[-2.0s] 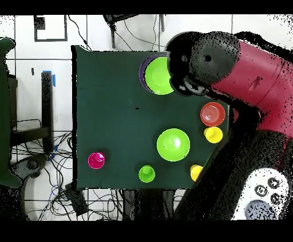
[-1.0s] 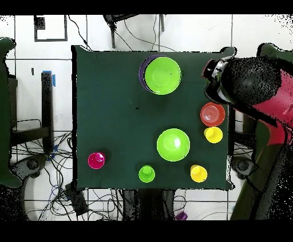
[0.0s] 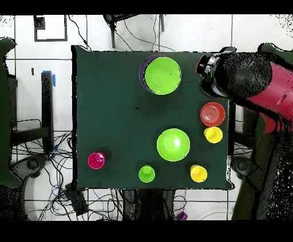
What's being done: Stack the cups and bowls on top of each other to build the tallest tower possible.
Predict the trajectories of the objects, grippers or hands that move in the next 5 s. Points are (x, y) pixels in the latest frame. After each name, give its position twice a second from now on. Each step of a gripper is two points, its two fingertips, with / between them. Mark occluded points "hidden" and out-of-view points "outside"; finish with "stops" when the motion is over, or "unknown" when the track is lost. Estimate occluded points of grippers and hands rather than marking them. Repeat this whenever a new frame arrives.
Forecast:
gripper: (211, 65)/(222, 70) (211, 67)/(222, 72) (205, 74)/(214, 79) (196, 78)/(205, 81) (194, 78)/(203, 81) (195, 76)/(204, 79) (196, 76)/(205, 79) (194, 78)/(203, 81) (193, 84)/(202, 86) (198, 86)/(207, 89) (203, 90)/(212, 92)

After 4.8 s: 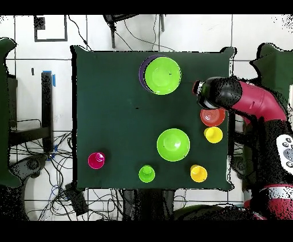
gripper: (200, 88)/(209, 91) (202, 90)/(211, 92) (197, 94)/(206, 97) (193, 99)/(201, 101) (190, 102)/(198, 104) (184, 105)/(192, 107) (187, 104)/(195, 106) (194, 99)/(203, 101) (194, 98)/(203, 100) (189, 102)/(197, 104) (189, 106)/(196, 108)

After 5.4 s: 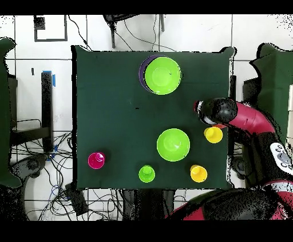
gripper: (196, 106)/(204, 109) (208, 105)/(216, 108) (209, 104)/(217, 107) (209, 107)/(217, 110) (209, 110)/(217, 113) (210, 113)/(218, 116) (206, 113)/(214, 116) (204, 114)/(211, 117) (204, 115)/(211, 118) (209, 117)/(217, 120) (215, 117)/(223, 120)

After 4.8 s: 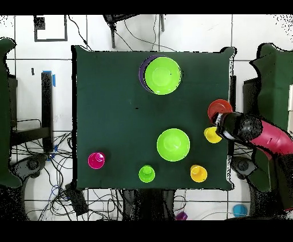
red bowl: (220, 111) (220, 111) (220, 111) (220, 111) (220, 112) (216, 115) (213, 119) (217, 118) (217, 116) (220, 115) (220, 113)
gripper: (215, 117)/(223, 120) (211, 117)/(219, 120) (207, 115)/(215, 118) (207, 114)/(215, 117) (205, 115)/(212, 118) (200, 117)/(207, 120) (202, 115)/(208, 118) (207, 112)/(208, 113) (208, 112)/(208, 112) (210, 109)/(210, 109) (213, 106)/(213, 106)

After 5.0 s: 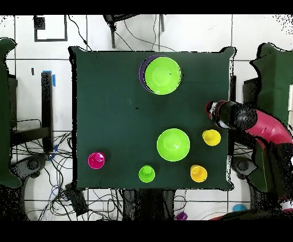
red bowl: (220, 113) (217, 108) (213, 102) (201, 103) (198, 97) stops
gripper: (213, 107)/(213, 107) (212, 102)/(212, 102) (210, 98)/(210, 98) (203, 96)/(212, 98) (201, 97)/(209, 100) (201, 97)/(210, 99) (204, 94)/(212, 97) (206, 84)/(215, 88) (204, 69)/(213, 74) (207, 64)/(216, 70) (211, 70)/(219, 75)

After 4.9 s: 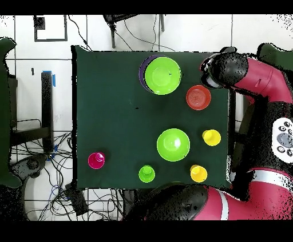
gripper: (210, 67)/(218, 73) (209, 72)/(217, 77) (208, 72)/(216, 78) (205, 74)/(213, 80) (203, 72)/(211, 78) (200, 74)/(208, 79) (199, 75)/(207, 80) (198, 75)/(206, 81) (193, 82)/(200, 87) (189, 87)/(196, 92) (188, 87)/(196, 92)

